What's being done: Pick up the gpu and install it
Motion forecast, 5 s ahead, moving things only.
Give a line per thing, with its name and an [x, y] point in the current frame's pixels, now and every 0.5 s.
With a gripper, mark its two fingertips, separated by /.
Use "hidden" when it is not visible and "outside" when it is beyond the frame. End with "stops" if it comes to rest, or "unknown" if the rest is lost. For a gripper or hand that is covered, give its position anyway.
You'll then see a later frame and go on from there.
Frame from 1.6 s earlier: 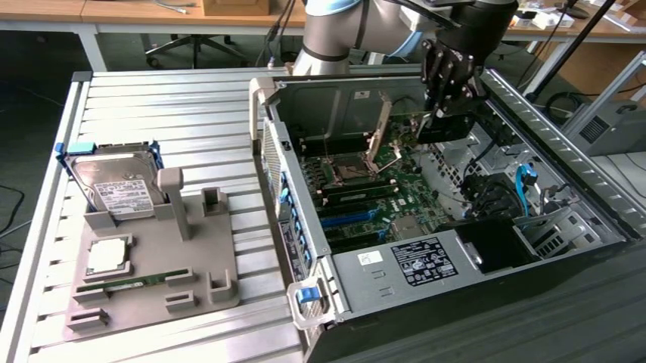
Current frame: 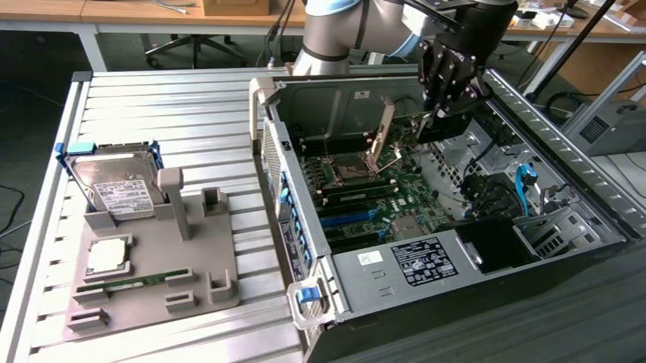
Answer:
gripper: [427, 116]/[433, 123] [427, 116]/[433, 123] [423, 117]/[429, 124] [419, 118]/[425, 126] [419, 118]/[425, 126] [419, 119]/[425, 126] [420, 121]/[426, 128] [422, 123]/[428, 131] stops

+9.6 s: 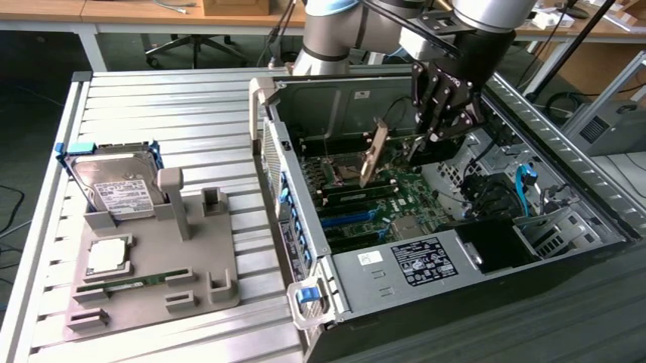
gripper: [419, 138]/[425, 146] [418, 139]/[425, 147] [417, 140]/[423, 148] [415, 141]/[421, 149] [413, 142]/[419, 150] [412, 143]/[418, 151] [411, 140]/[416, 149] [410, 142]/[415, 151] stops

